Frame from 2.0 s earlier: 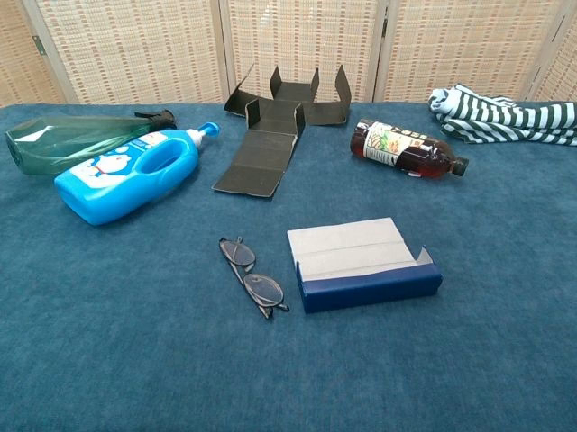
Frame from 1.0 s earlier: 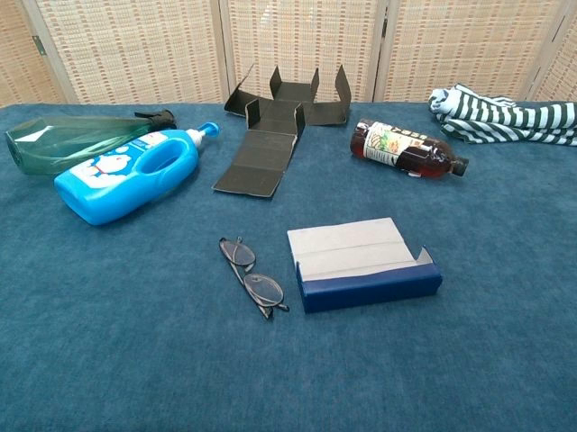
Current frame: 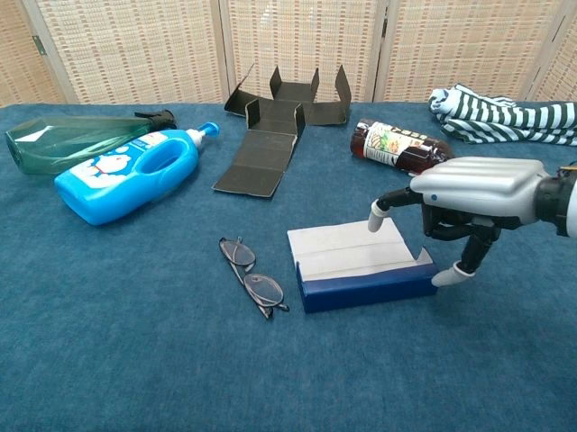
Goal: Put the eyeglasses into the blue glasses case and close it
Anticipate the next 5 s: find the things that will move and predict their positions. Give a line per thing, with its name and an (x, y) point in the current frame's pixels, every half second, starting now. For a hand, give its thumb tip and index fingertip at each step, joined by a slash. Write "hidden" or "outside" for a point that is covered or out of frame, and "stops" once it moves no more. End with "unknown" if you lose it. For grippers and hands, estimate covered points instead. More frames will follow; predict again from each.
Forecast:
blue glasses case: (360, 265) (375, 274) (388, 282) (390, 280) (409, 267) (444, 250) (438, 253) (415, 265) (410, 265) (409, 265) (384, 246)
silver five-fingered robot hand: (435, 282)/(373, 229) (451, 293)/(412, 270) (452, 292)/(422, 287) (392, 297)/(358, 301) (390, 275)/(362, 281) (428, 227)/(400, 232) (469, 257)/(439, 261) (408, 260)/(383, 263) (390, 231)/(348, 203) (381, 263)/(339, 232) (357, 231)/(335, 215)

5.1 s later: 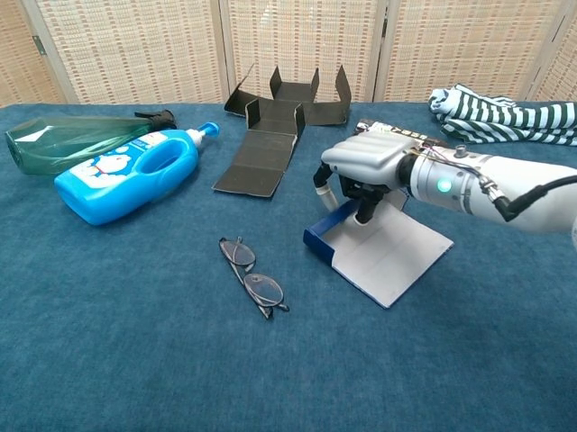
thin-framed eyeglasses: (252, 277) (252, 277) (252, 277) (252, 277) (250, 279) (248, 283) (249, 283) (248, 282) (249, 282) (254, 281) (291, 252)
silver five-fingered robot hand: (352, 222)/(334, 210) (332, 226)/(282, 168) (302, 254)/(238, 199) (253, 244)/(206, 235) (254, 240)/(217, 247) (286, 245)/(249, 242) (290, 271)/(252, 246) (269, 287)/(246, 266) (259, 284)/(247, 272) (257, 276)/(255, 271) (297, 246)/(296, 241)

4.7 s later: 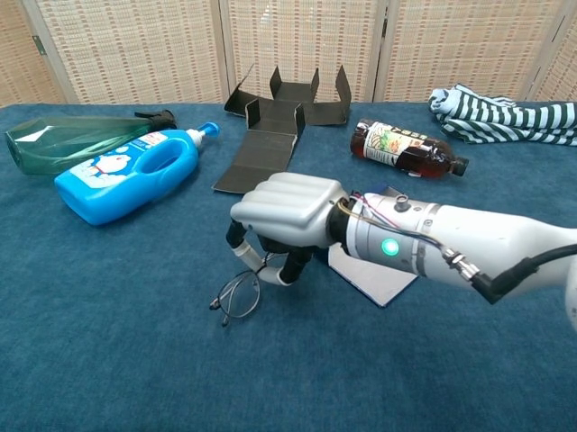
blue glasses case: (377, 242) (377, 242) (377, 242) (377, 242) (377, 242) (377, 242) (377, 242) (377, 242) (377, 242) (376, 242) (364, 236)
thin-framed eyeglasses: (255, 278) (316, 235) (381, 229) (387, 232) (372, 232) (358, 230) (352, 227) (352, 227) (352, 227) (351, 226) (340, 222)
silver five-fingered robot hand: (261, 273)/(260, 268) (321, 229)/(321, 223) (387, 227)/(385, 222) (389, 228)/(377, 217) (383, 231)/(334, 186) (366, 228)/(301, 163) (369, 228)/(311, 163) (409, 247)/(348, 180) (432, 262)/(371, 198) (435, 265)/(374, 206) (420, 257)/(375, 217)

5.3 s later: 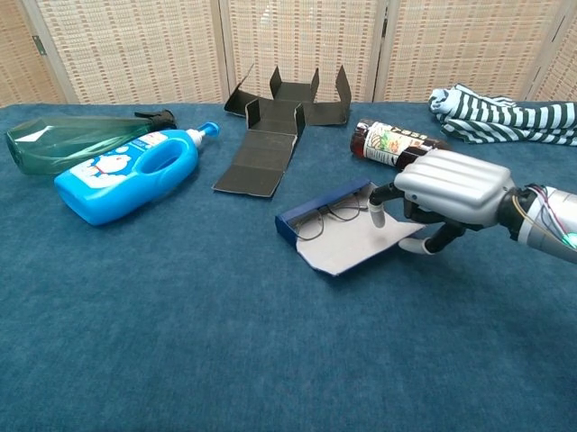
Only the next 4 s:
blue glasses case: (346, 228) (338, 229) (360, 242) (346, 246) (336, 246) (337, 247) (336, 246) (333, 243) (337, 238)
thin-framed eyeglasses: (326, 215) (326, 222) (351, 243) hidden hidden hidden hidden hidden hidden
silver five-fingered robot hand: (401, 243)/(380, 225) (387, 237)/(373, 224) (396, 224)/(387, 219) (360, 216)/(356, 214) (337, 214)/(322, 205) (352, 231)/(291, 175) (376, 255)/(310, 203) (365, 244)/(324, 209) (392, 231)/(324, 161)

